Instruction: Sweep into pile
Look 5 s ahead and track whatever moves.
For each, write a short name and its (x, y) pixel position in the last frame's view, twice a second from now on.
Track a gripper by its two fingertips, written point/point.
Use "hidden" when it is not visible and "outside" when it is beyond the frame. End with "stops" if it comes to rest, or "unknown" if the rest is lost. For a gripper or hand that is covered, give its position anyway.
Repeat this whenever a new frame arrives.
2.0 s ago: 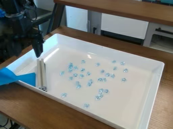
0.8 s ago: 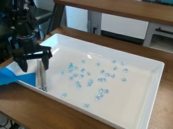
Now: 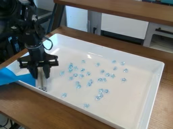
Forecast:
silver metal bar: (42, 75) (50, 75) (57, 72) (75, 72) (94, 75) (115, 76) (135, 76) (121, 56) (86, 47) (62, 63) (57, 74)
blue crystal beads: (92, 79) (92, 79) (92, 78) (95, 77) (104, 77) (119, 77) (131, 77) stops
black robot gripper: (36, 79)/(47, 78) (45, 78)/(56, 78) (52, 75)/(63, 75) (69, 75)/(80, 75) (89, 78)/(100, 77) (110, 79)/(121, 78) (128, 79)/(140, 77) (117, 63)/(128, 59) (81, 52)/(92, 51) (57, 63)/(66, 67) (54, 73)/(61, 79)

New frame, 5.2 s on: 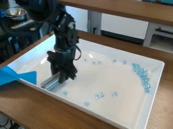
silver metal bar: (57, 78) (67, 82) (79, 85) (91, 89) (104, 92) (115, 82) (127, 71) (117, 63) (108, 55) (100, 73) (102, 89)
blue crystal beads: (131, 77) (132, 77) (132, 77) (133, 78) (134, 78) (133, 74) (133, 72) stops
white tray: (91, 77) (91, 77) (91, 77) (92, 77) (92, 78) (89, 74) stops
black robot gripper: (54, 77)/(61, 83) (64, 81)/(71, 87) (75, 86)/(84, 90) (86, 90)/(97, 93) (97, 95)/(109, 96) (110, 85)/(122, 84) (122, 75)/(134, 72) (113, 68)/(124, 65) (104, 61)/(115, 58) (95, 78)/(106, 75) (96, 93)/(107, 89)

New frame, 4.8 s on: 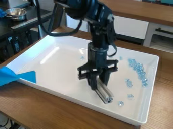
silver metal bar: (99, 85) (106, 92) (114, 90) (120, 80) (122, 73) (120, 61) (102, 34) (70, 36) (64, 47) (69, 52) (77, 55)
blue crystal beads: (133, 72) (133, 72) (133, 72) (131, 68) (130, 65) (128, 62) stops
white tray: (89, 74) (89, 74) (89, 74) (87, 70) (86, 69) (85, 68) stops
black robot gripper: (94, 90)/(105, 86) (101, 95)/(112, 91) (108, 93)/(119, 88) (116, 84)/(126, 79) (118, 76)/(127, 71) (116, 64)/(125, 61) (97, 40)/(108, 39) (65, 39)/(74, 40) (59, 49)/(68, 52) (64, 54)/(73, 56) (72, 55)/(81, 58)

